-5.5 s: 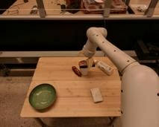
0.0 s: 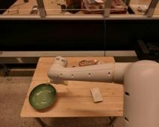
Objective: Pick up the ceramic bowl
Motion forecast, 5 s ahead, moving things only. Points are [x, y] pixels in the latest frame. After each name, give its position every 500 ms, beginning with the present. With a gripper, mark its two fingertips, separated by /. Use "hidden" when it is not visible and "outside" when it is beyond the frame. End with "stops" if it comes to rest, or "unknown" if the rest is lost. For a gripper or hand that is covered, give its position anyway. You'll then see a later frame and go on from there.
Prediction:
robot's right gripper: [66, 84]/[49, 84] [64, 85]/[47, 86] [63, 84]/[46, 87] [62, 84]/[46, 87] [61, 84]/[46, 88] [61, 84]/[46, 88] [61, 84]/[46, 89] [61, 84]/[46, 89] [61, 83]/[46, 89] [61, 83]/[46, 89] [61, 86]/[46, 92]

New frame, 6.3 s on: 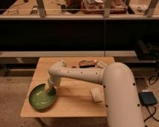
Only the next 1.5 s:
green ceramic bowl: [42, 97] [42, 97] [44, 93] [45, 91]
robot's right gripper: [57, 88]/[47, 92] [53, 89]/[51, 90] [54, 88]/[53, 88] [59, 83]/[58, 84]

